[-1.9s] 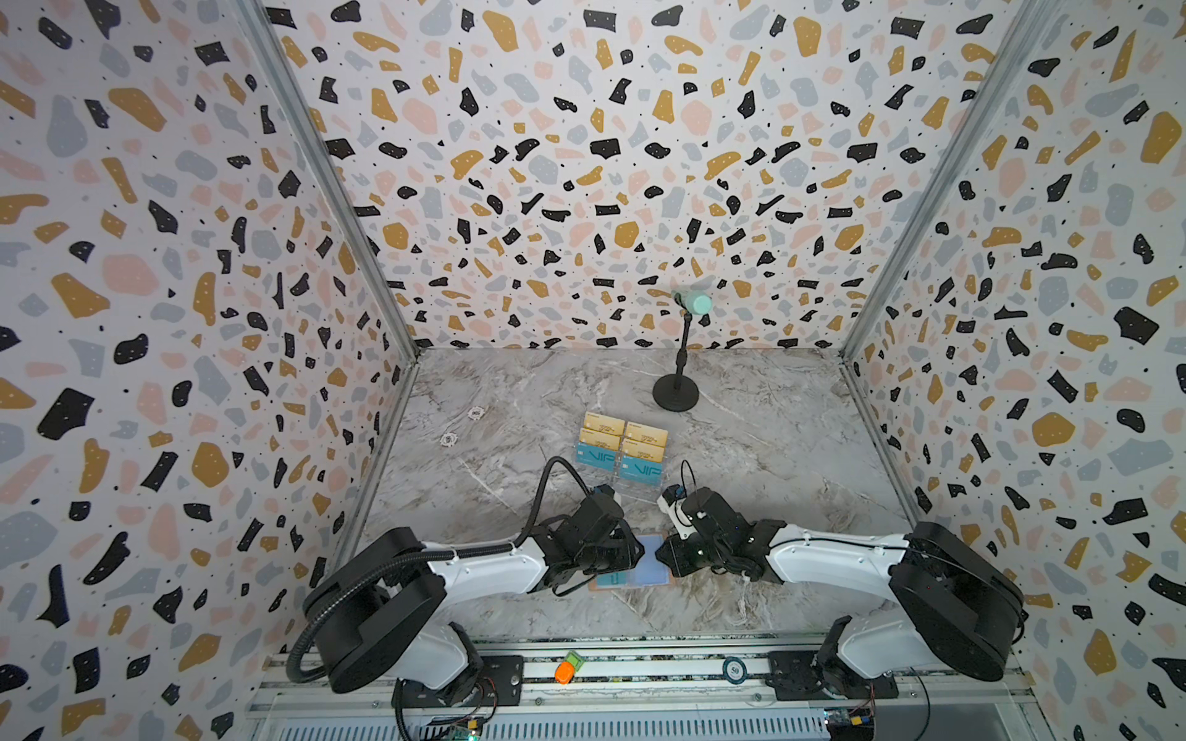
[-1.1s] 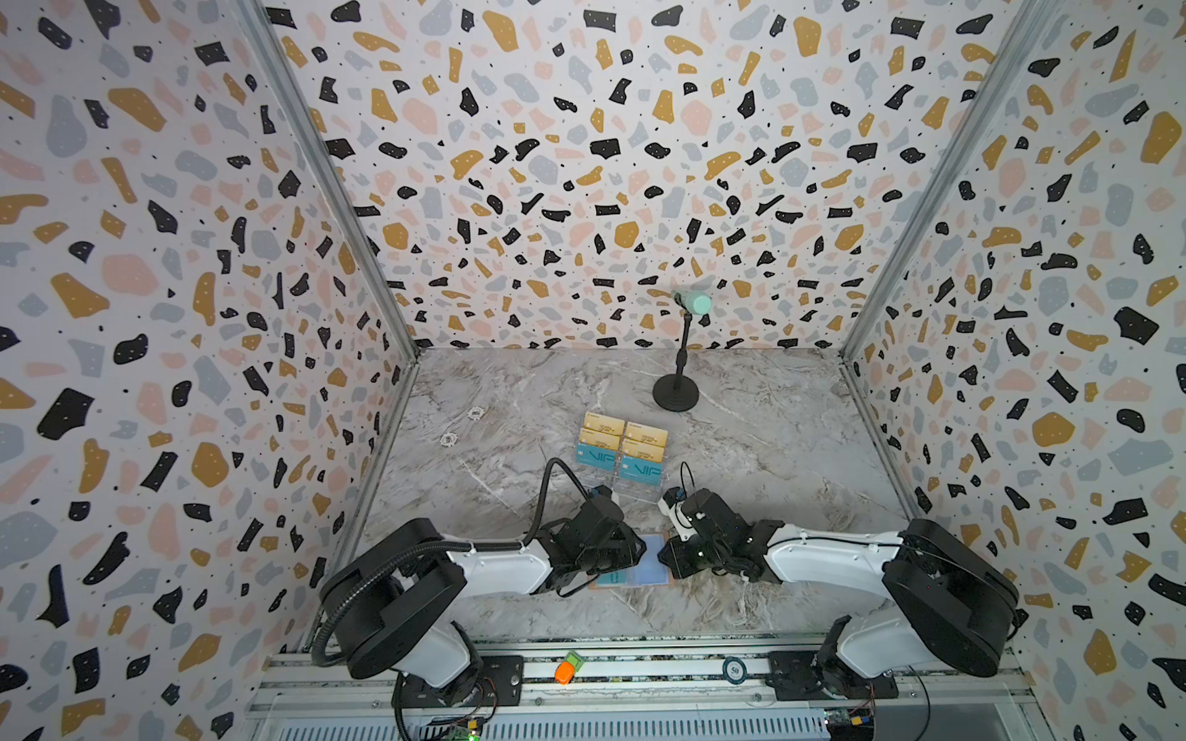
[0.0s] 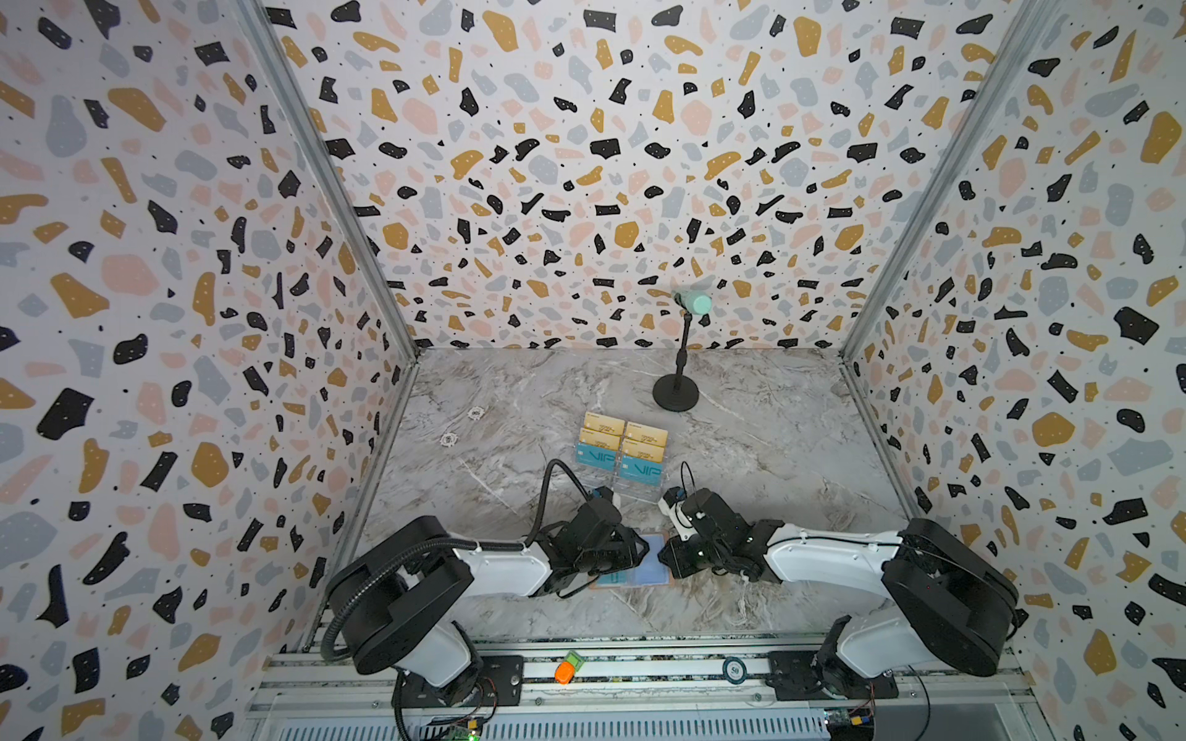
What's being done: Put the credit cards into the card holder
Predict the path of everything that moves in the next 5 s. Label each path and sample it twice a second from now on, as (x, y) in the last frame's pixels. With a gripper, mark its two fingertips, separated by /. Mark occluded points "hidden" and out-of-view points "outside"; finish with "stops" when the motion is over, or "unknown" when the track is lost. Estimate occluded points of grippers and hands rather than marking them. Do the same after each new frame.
robot's left gripper: (635, 553)/(648, 549) (638, 556)/(651, 552) (640, 558)/(652, 554) (637, 557)/(644, 554) (640, 556)/(640, 556) (635, 559)/(635, 559) (633, 560)/(633, 560) (632, 562)/(632, 562) (627, 565)/(638, 560) (607, 544)/(622, 540) (577, 550)/(590, 545)

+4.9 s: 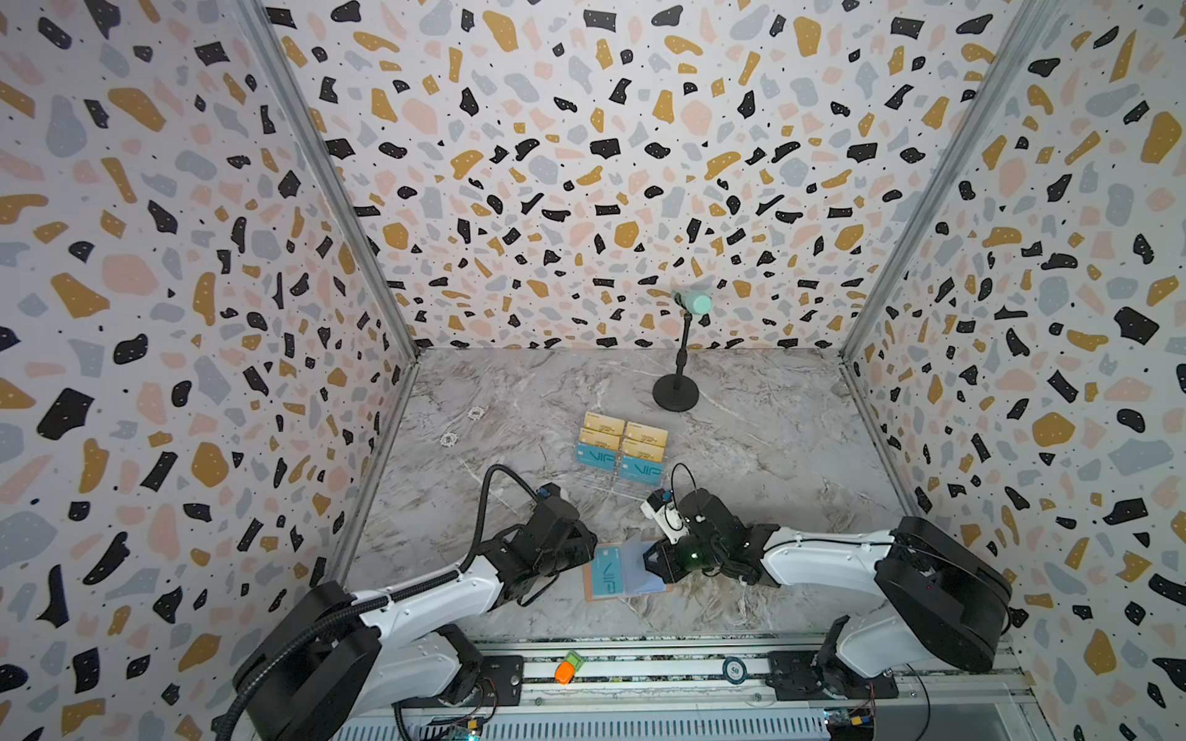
robot's left gripper: (585, 544)/(596, 540) (568, 549)/(579, 543) (577, 561)/(585, 556) (577, 550)/(589, 544) (565, 519)/(580, 513) (555, 523)/(570, 516) stops
robot's right gripper: (637, 563)/(640, 562) (622, 572)/(625, 570) (615, 575)/(617, 573) (613, 563)/(615, 562) (619, 460)/(630, 452) (627, 460)/(637, 452) (629, 461)/(638, 452) (627, 467)/(635, 458) (629, 465)/(632, 462) (630, 463)/(631, 462) (631, 453)/(631, 453)

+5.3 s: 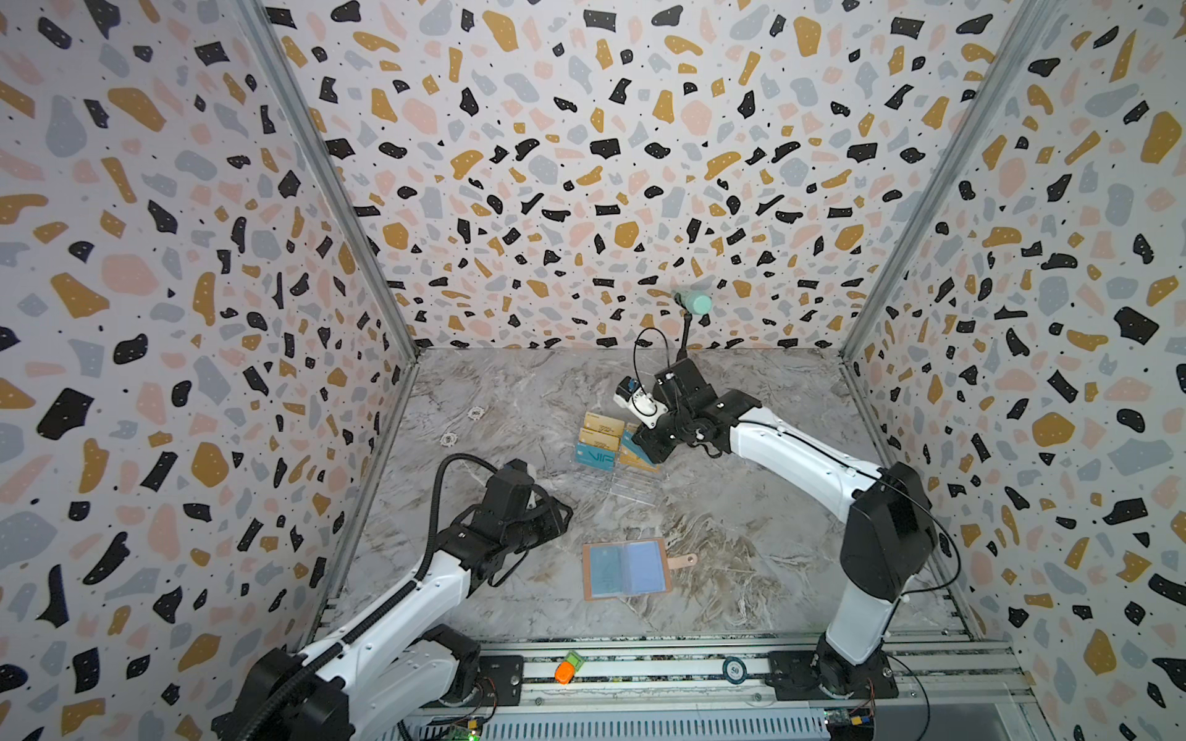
teal credit card: (636, 450) (632, 495) (634, 556) (641, 564) stops
robot's left gripper: (556, 518)/(570, 511) (539, 516)/(552, 511) (577, 541)/(586, 540) (592, 552)/(594, 552) (591, 558)/(591, 558) stops
robot's right gripper: (632, 440)/(632, 440) (632, 487)/(632, 487) (634, 546)/(634, 546) (643, 551)/(643, 551) stops

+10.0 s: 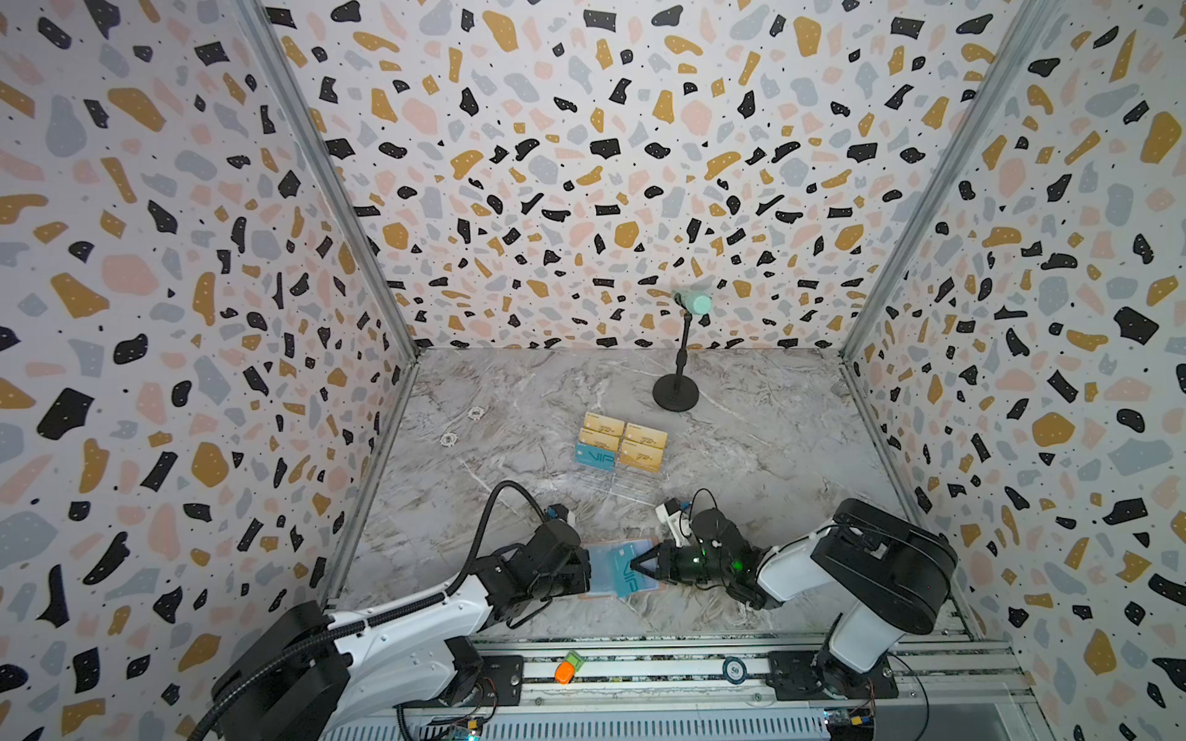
robot's left gripper: (589, 569)/(589, 569) (582, 573)/(582, 573) (582, 574)/(582, 574) (583, 574)/(583, 574) (580, 571)/(580, 571) (563, 565)/(580, 562) (579, 561)/(594, 558) (585, 559)/(600, 556) (585, 558)/(600, 555) (576, 551)/(594, 548) (573, 557)/(591, 553)
robot's right gripper: (633, 563)/(633, 563) (629, 560)/(629, 560) (628, 558)/(628, 558) (620, 557)/(620, 557) (616, 561)/(626, 561) (617, 559)/(632, 556) (613, 563)/(627, 561) (606, 565)/(620, 563) (605, 562)/(618, 560) (632, 529)/(642, 528) (645, 531)/(652, 530)

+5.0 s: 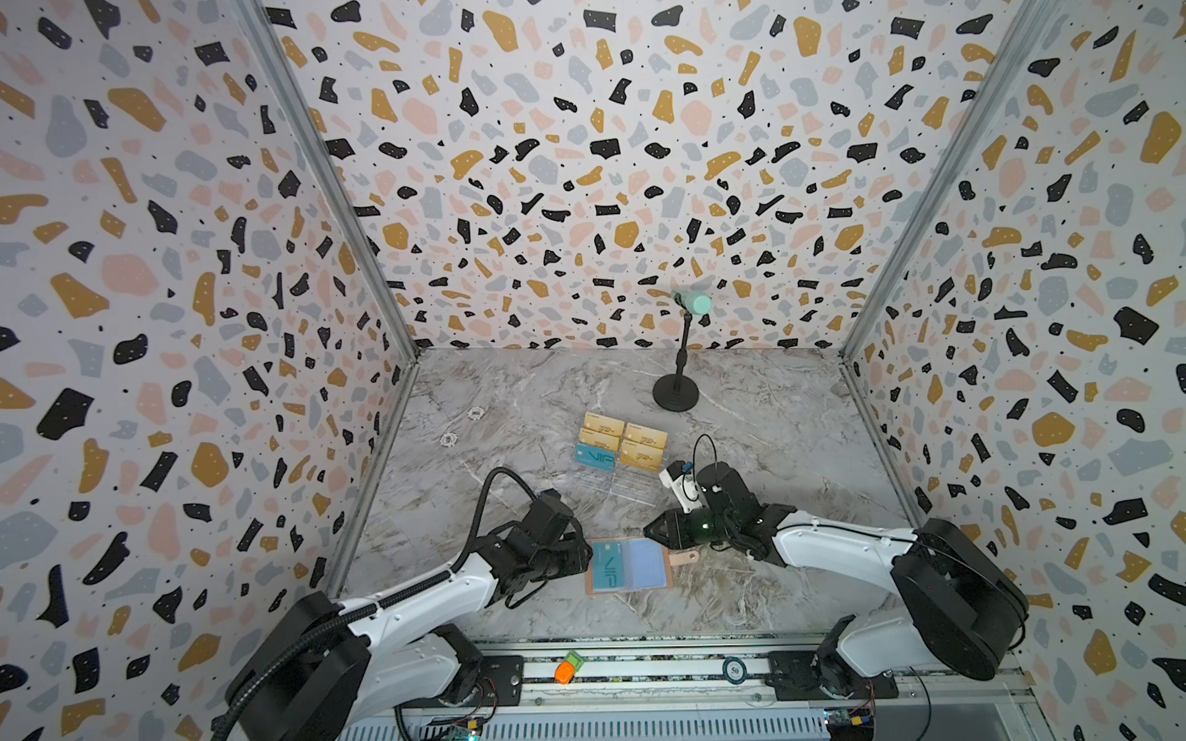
robot's left gripper: (573, 557)/(591, 553) (606, 556)/(619, 554) (629, 558)/(641, 555) (631, 558)/(643, 555) (637, 558)/(648, 554) (635, 561)/(646, 557) (637, 560)/(645, 556) (639, 560)/(639, 560) stops
robot's right gripper: (645, 531)/(652, 530) (643, 552)/(649, 551) (653, 561)/(657, 559) (653, 559)/(657, 558) (653, 560)/(657, 559) (653, 560)/(657, 559) (654, 558)/(658, 558) (658, 552)/(660, 552) (660, 553)/(661, 552) (656, 557)/(657, 557) (646, 563)/(648, 562)

